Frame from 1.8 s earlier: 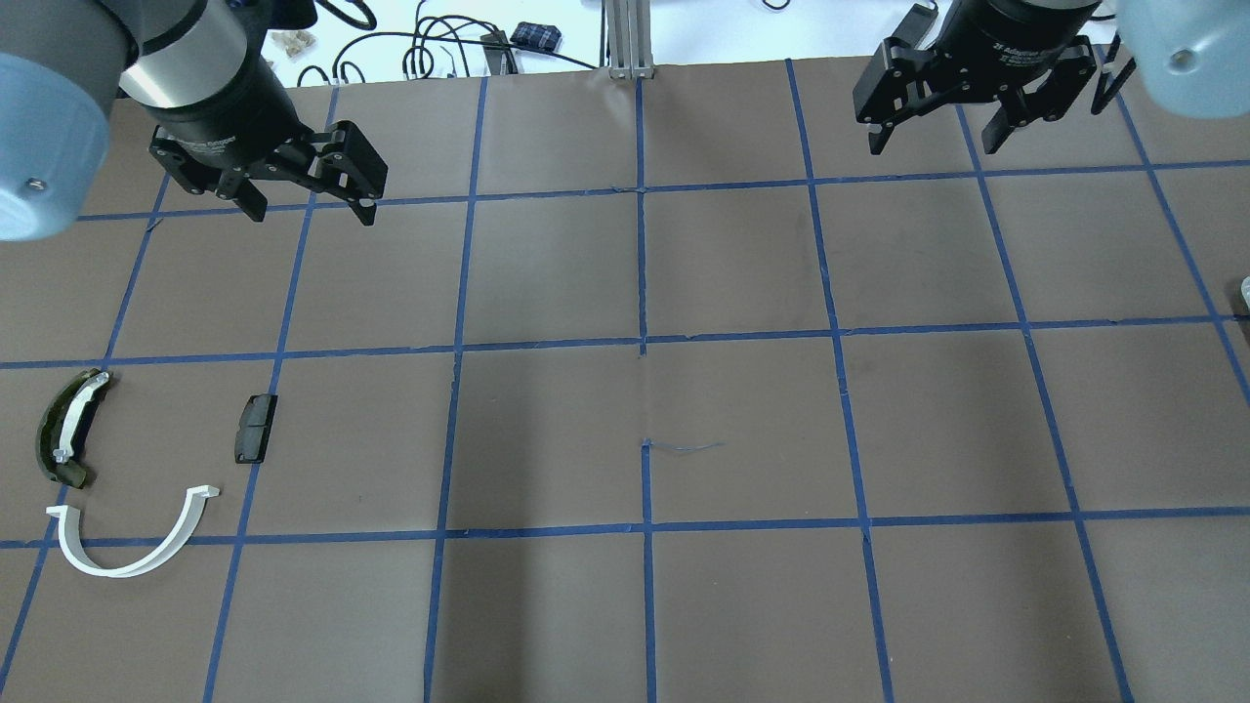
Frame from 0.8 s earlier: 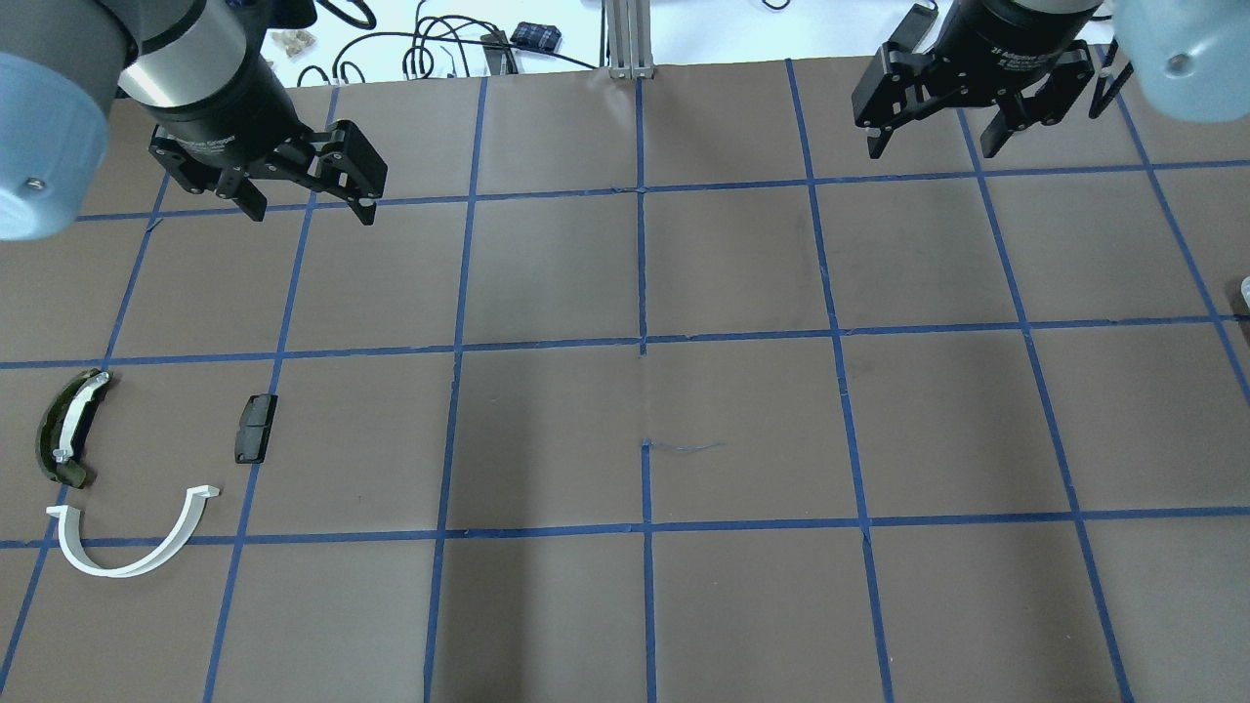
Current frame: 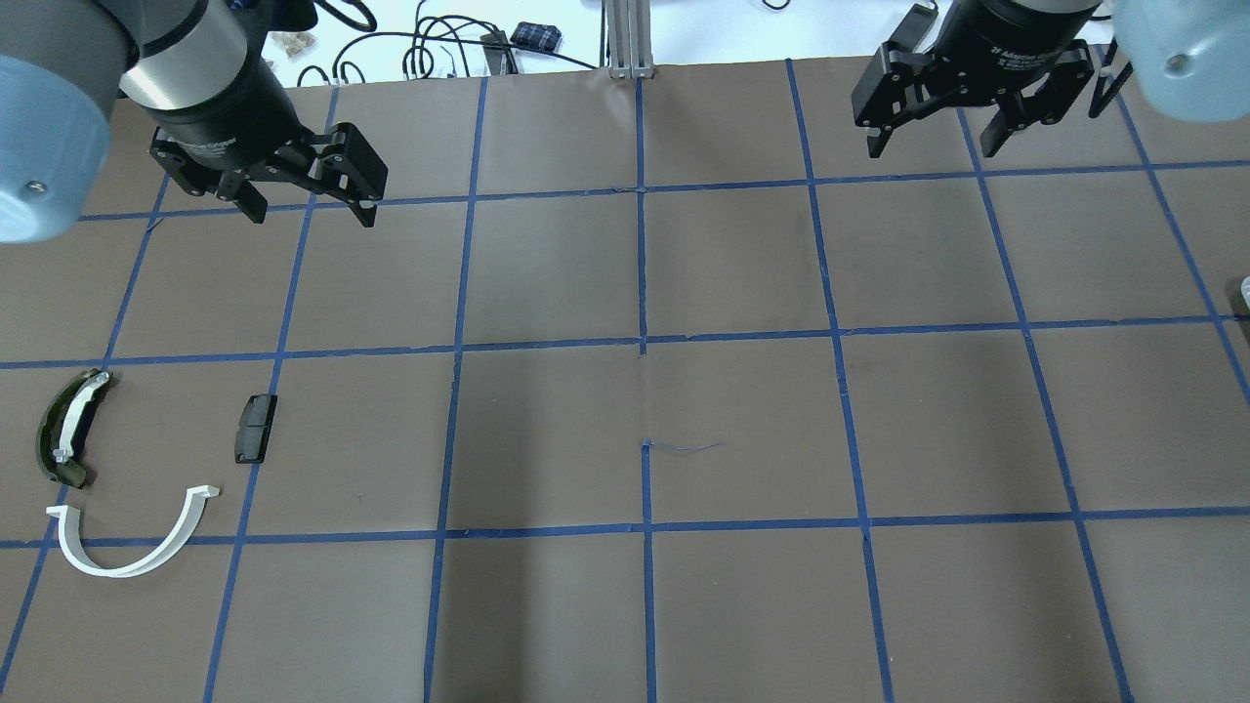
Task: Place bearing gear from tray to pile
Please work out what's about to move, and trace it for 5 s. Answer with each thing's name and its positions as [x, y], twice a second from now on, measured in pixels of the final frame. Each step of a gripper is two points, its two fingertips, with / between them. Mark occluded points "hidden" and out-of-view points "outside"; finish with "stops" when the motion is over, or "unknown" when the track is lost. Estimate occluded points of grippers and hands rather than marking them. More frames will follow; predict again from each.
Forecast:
robot's right gripper: [877, 148]/[983, 148] [879, 145]/[984, 145] [881, 139]/[987, 139] [889, 143]/[996, 143] [921, 138]/[1031, 137] [1182, 145]/outside outside outside outside outside outside

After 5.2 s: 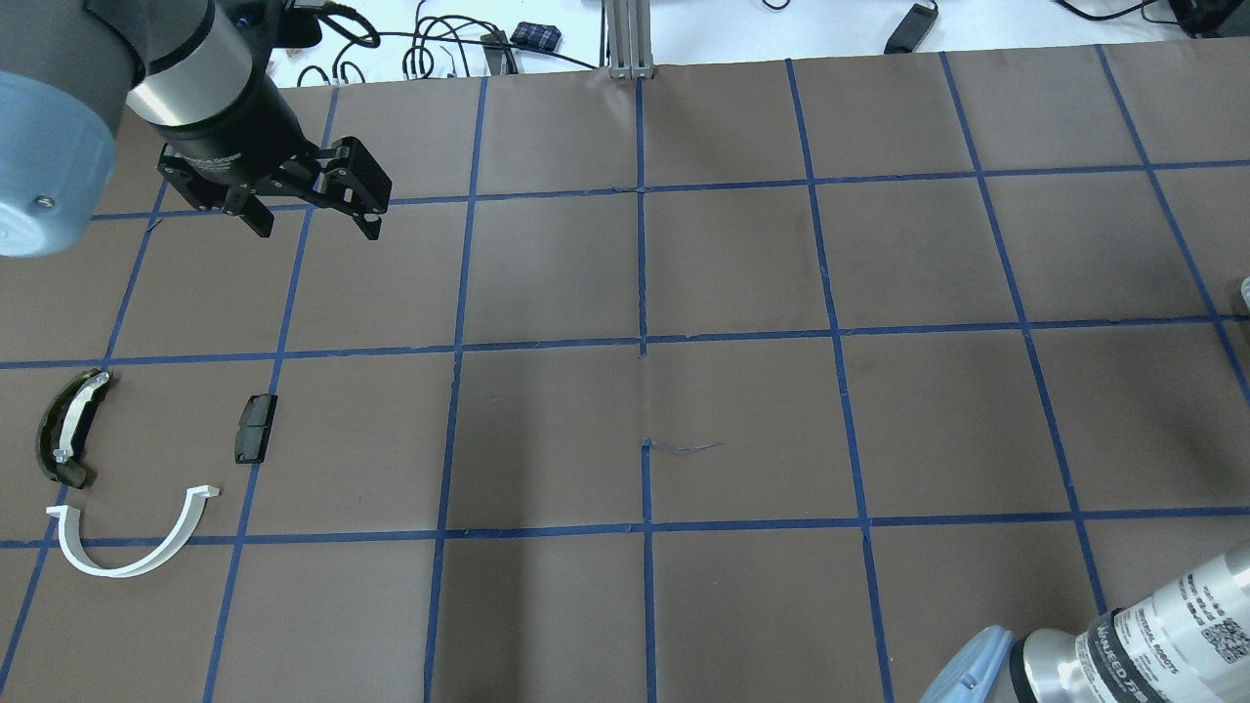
small black bearing gear: hidden hidden [1155, 208] [870, 222] [681, 286] [631, 338] stops
robot's left gripper: [275, 229]/[373, 231] [277, 234]/[374, 235] [277, 232]/[374, 232] [276, 231]/[373, 232] [277, 228]/[374, 229] [278, 232]/[375, 233] [285, 234]/[380, 235] [382, 243]/[464, 237] [534, 274]/[605, 269] [598, 311]/[665, 306] [606, 335]/[666, 331]
robot's right gripper: outside outside [1161, 205]/[1171, 191] [871, 226]/[886, 217] [683, 296]/[699, 290] [630, 334]/[652, 329] [646, 297]/[712, 283] [775, 248]/[864, 231] [831, 237]/[933, 222] [819, 217]/[925, 215] [819, 223]/[925, 221]

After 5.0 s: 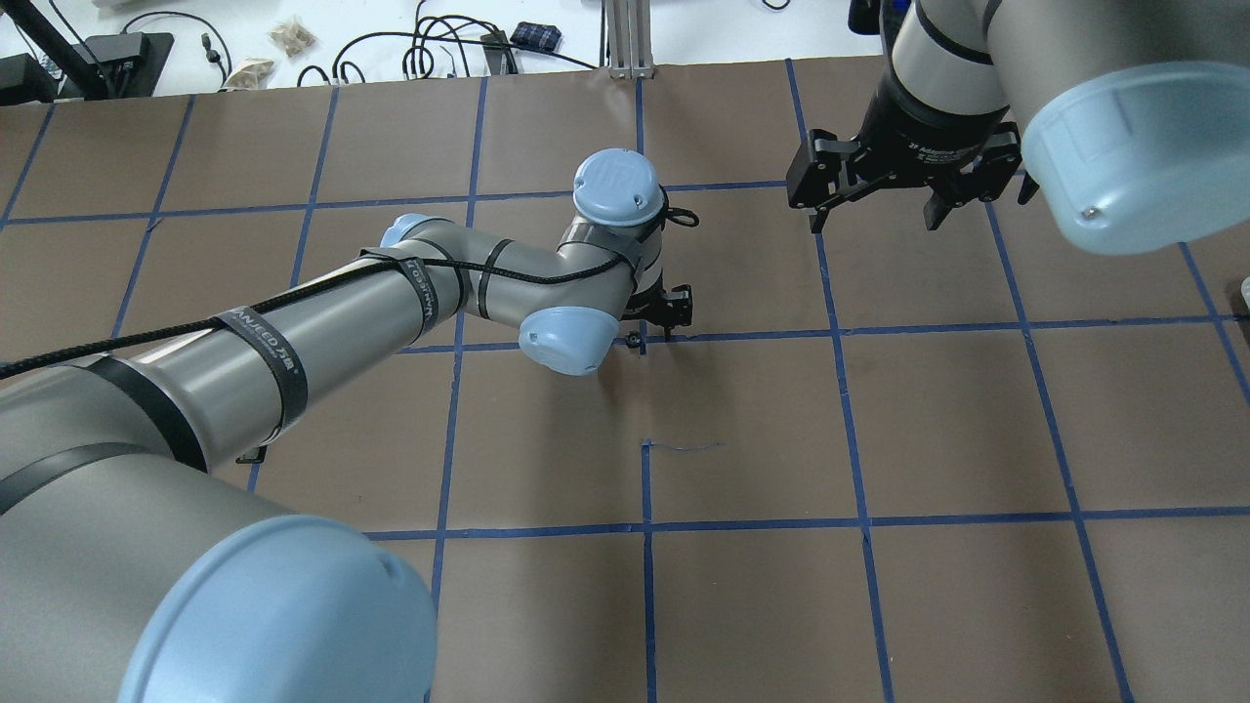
small black bearing gear: [633, 340] [633, 340] [634, 340] [634, 334] [571, 312] [411, 321] [245, 366] [173, 431] [189, 443] stops
robot's left gripper: [606, 335]/[667, 331] [616, 341]/[658, 339] [617, 346]/[658, 344] [627, 342]/[648, 340] [576, 320]/[598, 319] [412, 299]/[436, 300] [244, 365]/[269, 366] [169, 435]/[191, 436] [175, 432]/[202, 434] [196, 342]/[261, 348] [363, 286]/[433, 280]
robot's right gripper: [819, 223]/[925, 221] [816, 224]/[922, 222] [815, 224]/[921, 222] [815, 224]/[921, 222] [815, 223]/[921, 222] [886, 198]/[994, 190] [1189, 185]/outside outside outside outside outside

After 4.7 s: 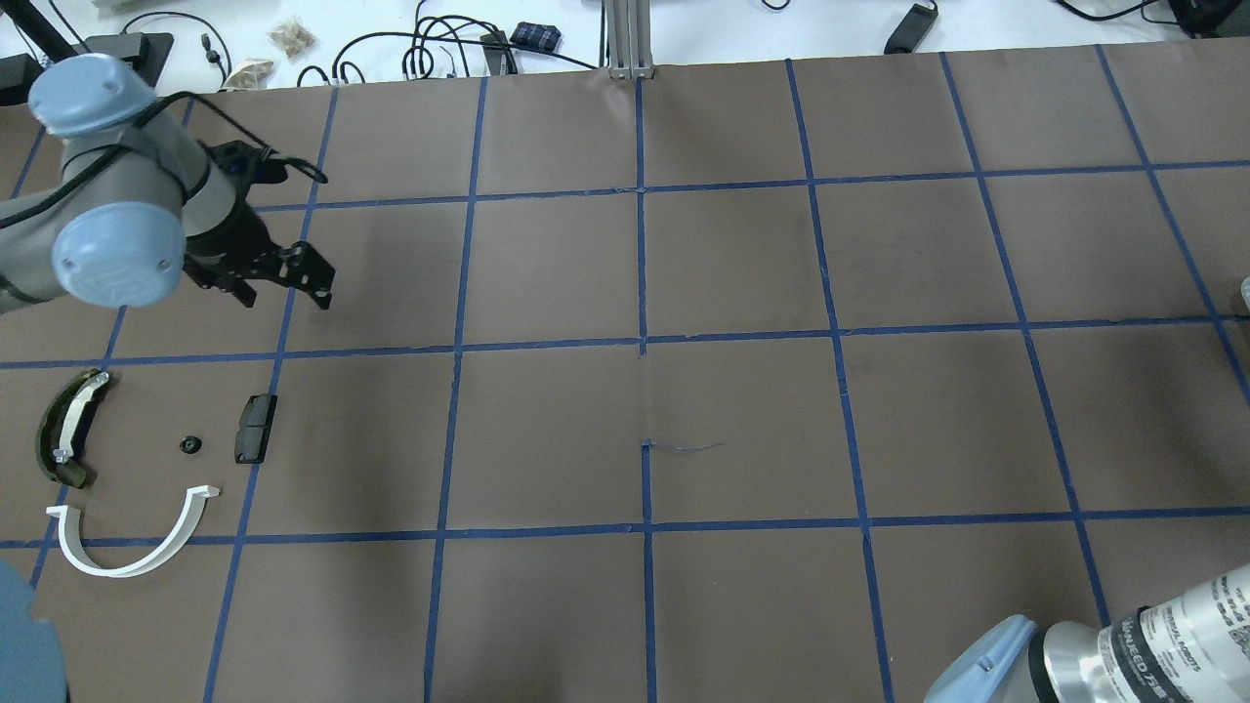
small black bearing gear: hidden hidden hidden hidden hidden [1072, 193] [818, 258] [691, 321] [662, 345] stops
robot's left gripper: [253, 306]/[321, 308] [411, 290]/[482, 279] [480, 312]/[551, 297] [489, 315]/[561, 300] [493, 319]/[564, 303] [495, 320]/[566, 305] [507, 324]/[577, 307] [508, 330]/[577, 314] [509, 321]/[578, 304] [515, 319]/[584, 301] [581, 326]/[650, 308]
robot's right gripper: outside outside outside outside outside [1075, 193]/[1093, 187] [797, 271]/[816, 271] [684, 322]/[702, 324] [655, 343]/[678, 349] [652, 298]/[719, 313] [741, 249]/[824, 249]

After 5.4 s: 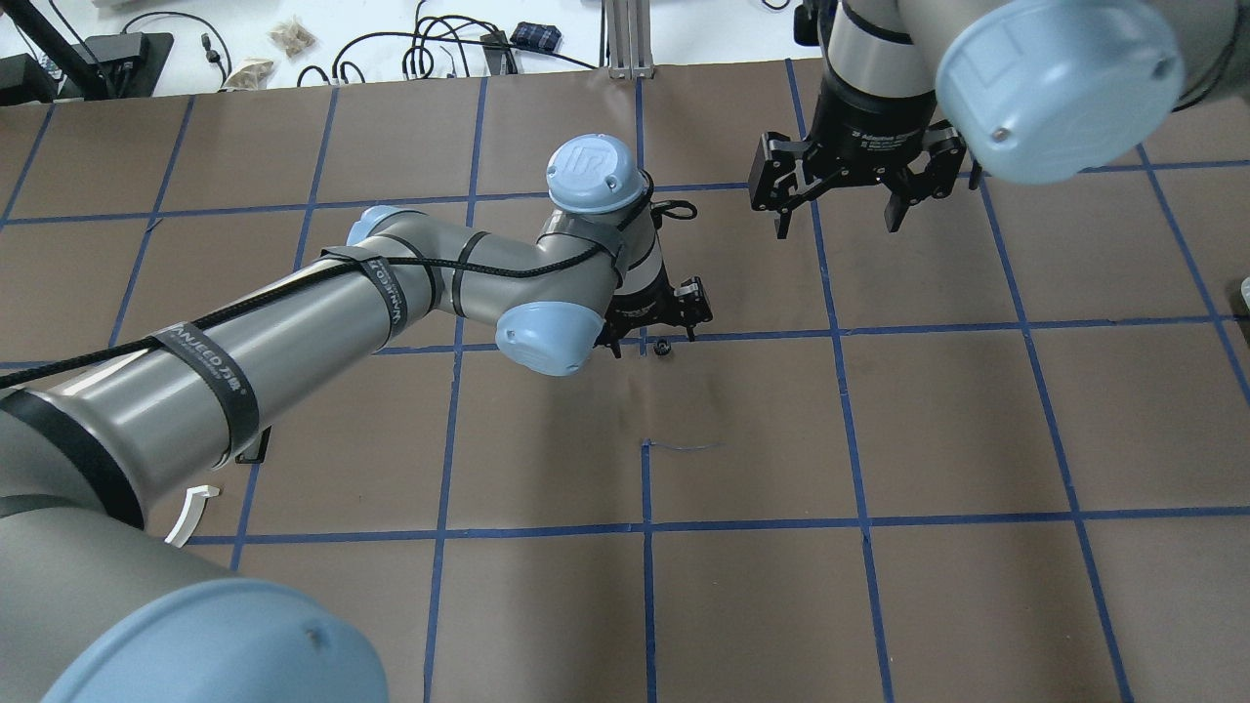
small black bearing gear: [662, 346] [662, 346] [662, 346] [655, 341] [610, 319] [470, 294] [206, 341] [141, 429] [150, 439] [168, 441] [170, 441]
robot's left gripper: [621, 349]/[688, 334] [629, 351]/[692, 339] [641, 353]/[683, 344] [652, 353]/[671, 349] [601, 318]/[619, 316] [389, 287]/[408, 287] [172, 352]/[190, 353] [141, 433]/[156, 434] [149, 444]/[165, 446] [155, 437]/[174, 439] [140, 403]/[185, 407]
robot's right gripper: [787, 229]/[889, 224] [825, 220]/[936, 216] stops

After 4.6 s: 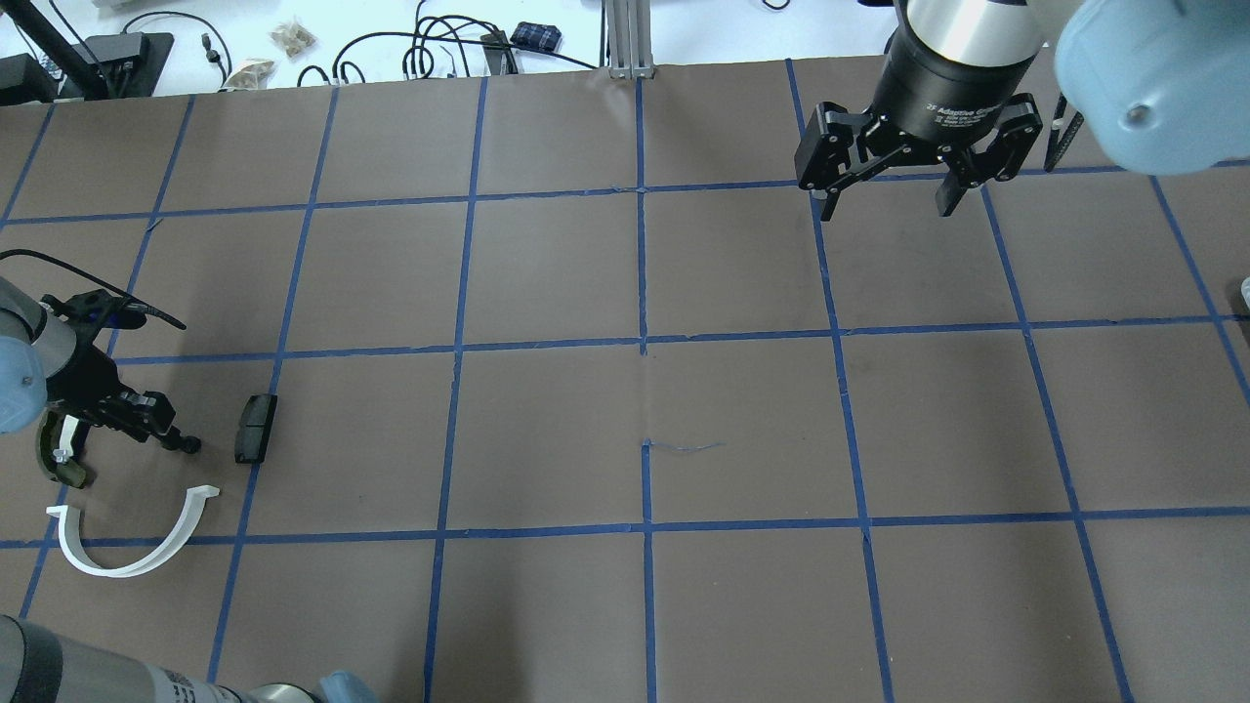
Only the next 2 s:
robot's left gripper: [154, 435]/[175, 437] [142, 395]/[189, 400] [235, 279]/[299, 280] [281, 219]/[372, 211] [282, 230]/[383, 216]

